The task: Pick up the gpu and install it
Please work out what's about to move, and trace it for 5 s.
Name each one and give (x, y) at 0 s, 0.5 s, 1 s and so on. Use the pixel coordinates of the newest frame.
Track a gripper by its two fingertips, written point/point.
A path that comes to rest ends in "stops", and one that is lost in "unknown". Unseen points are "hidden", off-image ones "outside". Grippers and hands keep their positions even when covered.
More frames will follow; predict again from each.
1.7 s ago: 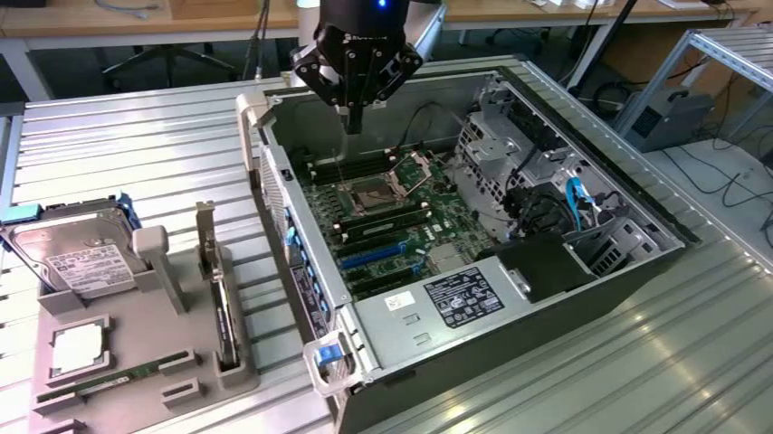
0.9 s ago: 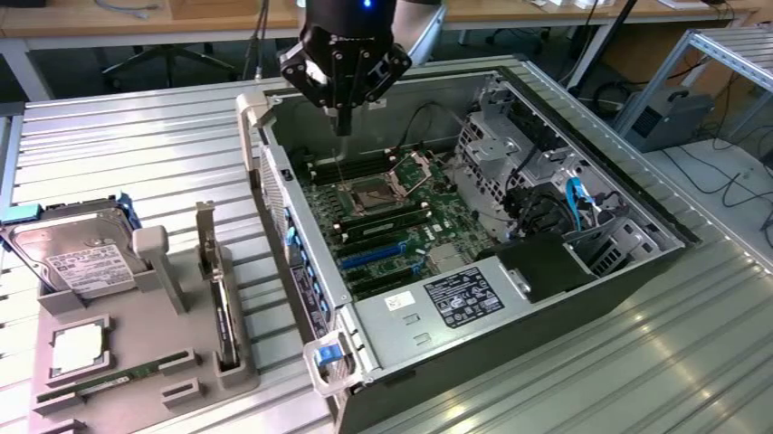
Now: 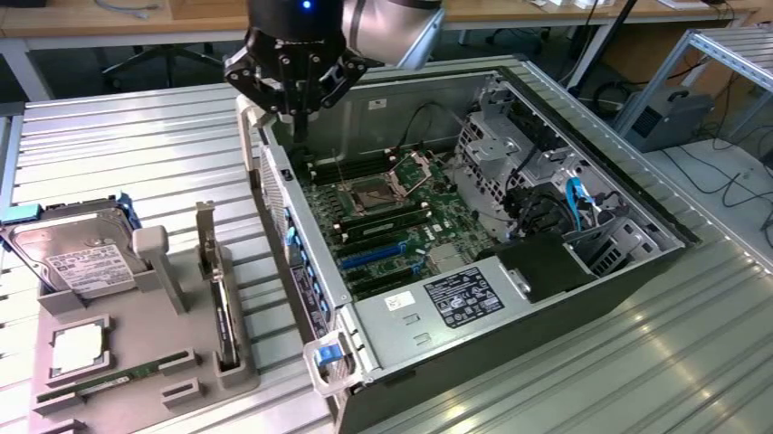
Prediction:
gripper: (304, 134)/(303, 134) (275, 139)/(275, 139) (240, 145)/(240, 145) (213, 149)/(212, 150) (198, 152)/(198, 152) (195, 157)/(195, 157) (193, 169)/(193, 169) (192, 181)/(192, 181) (193, 190)/(192, 190) (193, 191)/(192, 191) (195, 202)/(194, 202)

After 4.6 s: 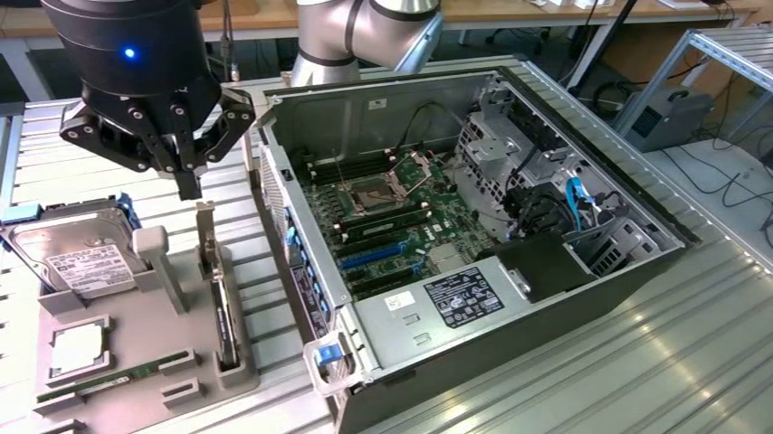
gripper: (193, 191)/(192, 191) (196, 206)/(195, 206) (198, 223)/(197, 223) (194, 231)/(193, 231) (194, 231)/(193, 231) (194, 231)/(193, 231) (202, 229)/(184, 233) (214, 227)/(171, 234) (217, 236)/(175, 243) (219, 245)/(179, 253) (220, 253)/(182, 261)

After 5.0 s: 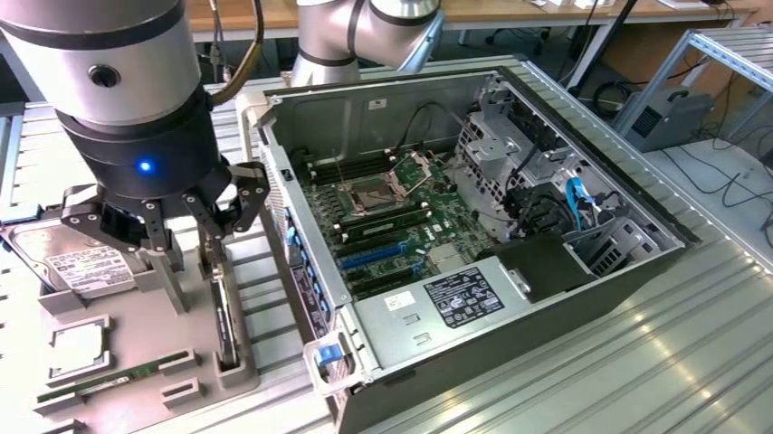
gripper: (220, 253)/(182, 261) (223, 263)/(186, 271) (225, 267)/(188, 275) (225, 270)/(189, 278) (227, 273)/(191, 281) (229, 277)/(194, 285) (231, 282)/(196, 290) (232, 287)/(198, 295) (232, 288)/(198, 296) (233, 291)/(200, 299) (234, 295)/(201, 303)

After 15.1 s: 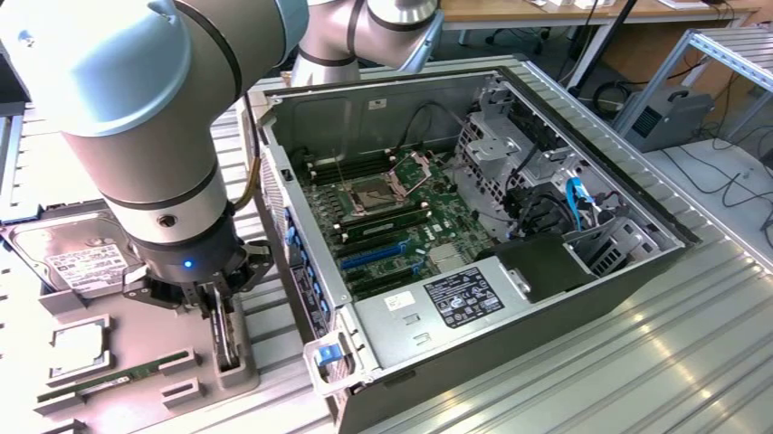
graphics card: (217, 301) (218, 301) (217, 297) (214, 289) (209, 277) (204, 262) (199, 244) (194, 229) (194, 229) (192, 222) (188, 213)
gripper: (230, 303)/(214, 307) (230, 302)/(214, 307) (229, 300)/(213, 304) (226, 289)/(209, 293) (222, 275)/(204, 280) (218, 262)/(199, 267) (211, 239)/(190, 244) (206, 226)/(185, 231) (206, 226)/(185, 231) (206, 226)/(185, 231) (200, 208)/(178, 212)

